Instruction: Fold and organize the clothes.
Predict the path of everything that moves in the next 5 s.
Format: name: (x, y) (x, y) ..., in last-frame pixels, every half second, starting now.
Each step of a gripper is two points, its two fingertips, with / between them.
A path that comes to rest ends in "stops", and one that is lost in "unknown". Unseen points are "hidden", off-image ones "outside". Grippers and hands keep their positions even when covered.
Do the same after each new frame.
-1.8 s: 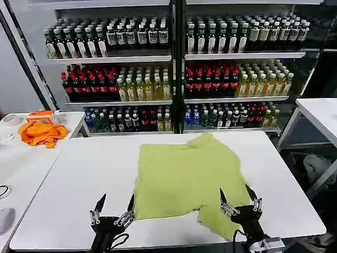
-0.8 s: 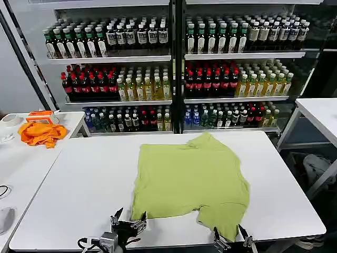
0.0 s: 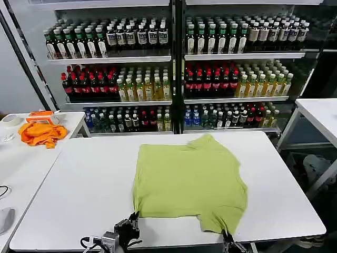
light green T-shirt: (190, 182) (188, 182) (188, 175) (188, 170) (187, 169) (187, 168) (187, 168) (187, 168) (188, 169) (187, 176) (184, 186)
robot's left gripper: (138, 214)/(138, 214) (132, 207)/(133, 208) (134, 198)/(134, 198) (137, 184)/(137, 184) (140, 179)/(140, 180) (132, 177)/(149, 180) (132, 181)/(149, 183) (142, 183)/(143, 183) (142, 185)/(142, 185) (140, 189)/(140, 189) (130, 202)/(131, 202)
robot's right gripper: (225, 230)/(225, 230) (234, 213)/(234, 213) (234, 190)/(234, 190) (232, 171)/(232, 171) (229, 162)/(229, 162) (220, 166)/(237, 159) (228, 175)/(246, 170) (237, 189)/(237, 189) (238, 193)/(238, 193) (238, 197)/(238, 197) (241, 209)/(241, 209)

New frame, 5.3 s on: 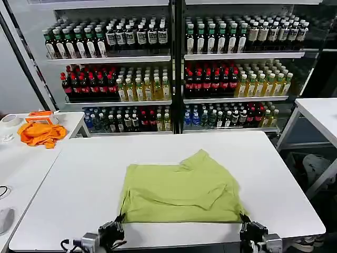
light green T-shirt: (183, 192) (181, 196) (179, 199) (179, 199) (179, 199) (179, 199) (179, 199) (178, 200) (178, 205) (179, 210) (179, 210)
robot's left gripper: (124, 214)/(125, 214) (108, 224)/(128, 226) (98, 198)/(117, 199) (110, 176)/(127, 175) (127, 173)/(127, 173) (131, 177)/(132, 177) (130, 174)/(131, 174) (130, 174)/(130, 174) (128, 187)/(129, 187) (119, 197)/(137, 200) (114, 201)/(134, 203)
robot's right gripper: (231, 217)/(251, 214) (234, 200)/(255, 197) (217, 170)/(235, 167) (201, 156)/(216, 154) (200, 158)/(200, 158) (197, 162)/(197, 162) (198, 158)/(198, 158) (208, 160)/(208, 160) (221, 175)/(221, 175) (214, 189)/(232, 188) (219, 197)/(238, 196)

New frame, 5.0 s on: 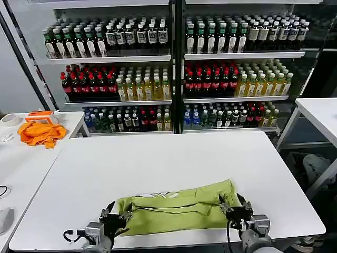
light green T-shirt: (179, 210) (179, 210) (180, 210) (142, 205) (122, 200) (137, 200) (144, 201) (145, 201) (145, 201) (146, 201) (148, 200)
robot's left gripper: (114, 201)/(134, 203) (126, 206)/(126, 206) (129, 206)/(129, 206) (100, 195)/(101, 195) (69, 177)/(70, 177) (119, 174)/(119, 174) (147, 186)/(161, 179) (148, 179)/(163, 173) (111, 187)/(127, 181) (122, 191)/(129, 189) (130, 188)/(132, 187)
robot's right gripper: (219, 197)/(238, 196) (222, 206)/(241, 205) (225, 206)/(245, 206) (229, 202)/(249, 202) (227, 197)/(247, 196) (228, 197)/(248, 195) (229, 196)/(249, 195) (226, 196)/(246, 194) (225, 194)/(245, 193) (228, 194)/(247, 193) (230, 194)/(250, 193)

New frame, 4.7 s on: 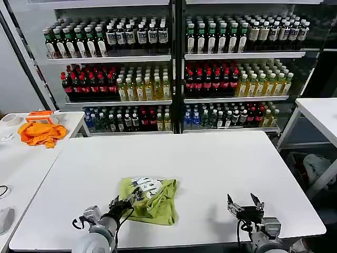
light green T-shirt: (147, 201) (150, 200) (134, 197) (86, 187) (78, 188) (113, 192) (149, 190) (154, 190) (159, 191) (165, 191) (174, 190)
robot's left gripper: (129, 190)/(131, 189) (127, 187)/(128, 186) (122, 186)/(123, 185) (69, 171)/(70, 170) (69, 162)/(71, 162) (132, 178)/(134, 178) (164, 178)/(180, 180) (178, 171)/(197, 173) (132, 179)/(150, 176) (105, 186)/(124, 181) (99, 190)/(118, 184)
robot's right gripper: (229, 194)/(248, 193) (230, 194)/(250, 193) (232, 194)/(252, 193) (230, 189)/(250, 189) (230, 188)/(250, 188) (234, 188)/(254, 188) (235, 184)/(255, 184) (229, 180)/(249, 179) (199, 177)/(216, 177) (186, 184)/(186, 184) (184, 185)/(184, 185)

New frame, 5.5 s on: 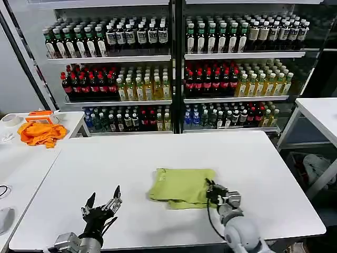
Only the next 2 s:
light green T-shirt: (184, 188) (191, 186) stops
robot's left gripper: (96, 192)/(116, 185) (98, 192)/(118, 187) (98, 191)/(119, 186) (106, 185)/(127, 183) (112, 183)/(133, 183)
robot's right gripper: (202, 180)/(202, 180) (211, 173)/(228, 170) (225, 170)/(244, 167) (230, 177)/(251, 174) (230, 181)/(252, 179)

